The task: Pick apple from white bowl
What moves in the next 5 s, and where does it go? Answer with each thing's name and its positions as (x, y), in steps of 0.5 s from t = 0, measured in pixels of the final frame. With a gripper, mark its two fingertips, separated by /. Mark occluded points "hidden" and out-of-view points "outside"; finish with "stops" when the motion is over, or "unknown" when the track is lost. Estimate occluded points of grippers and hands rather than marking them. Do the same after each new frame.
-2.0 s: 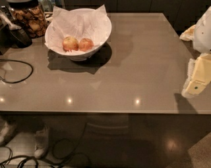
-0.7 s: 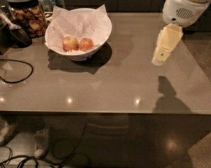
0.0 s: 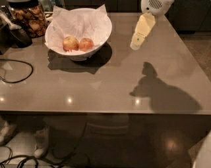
robot gripper with yellow fingers: (135, 48)/(145, 11) (130, 45)/(141, 9) (120, 41)/(130, 7) (111, 38)/(120, 5) (108, 38)/(118, 6) (104, 37)/(113, 6) (99, 36)/(107, 6) (96, 36)/(104, 6) (94, 37)/(101, 8) (93, 38)/(100, 10) (92, 39)/(98, 11)

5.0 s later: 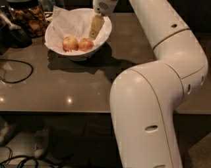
robot gripper with yellow fingers: (92, 39)/(98, 11) (91, 40)/(97, 13) (89, 41)/(95, 15) (89, 42)/(94, 17) (88, 43)/(93, 20) (88, 45)/(92, 22) (87, 47)/(92, 25) (86, 49)/(91, 27) (86, 50)/(91, 29) (86, 51)/(91, 31) (85, 52)/(90, 32)

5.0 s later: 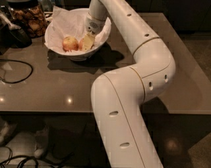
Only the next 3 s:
red apple: (86, 45) (86, 44) (86, 44) (86, 42) (85, 37) (83, 30) (79, 23)
robot gripper with yellow fingers: (85, 52)/(90, 32) (86, 51)/(89, 38) (86, 51)/(89, 39) (85, 49)/(89, 37) (83, 44)/(87, 31) (81, 38)/(85, 24) (77, 32)/(82, 17)

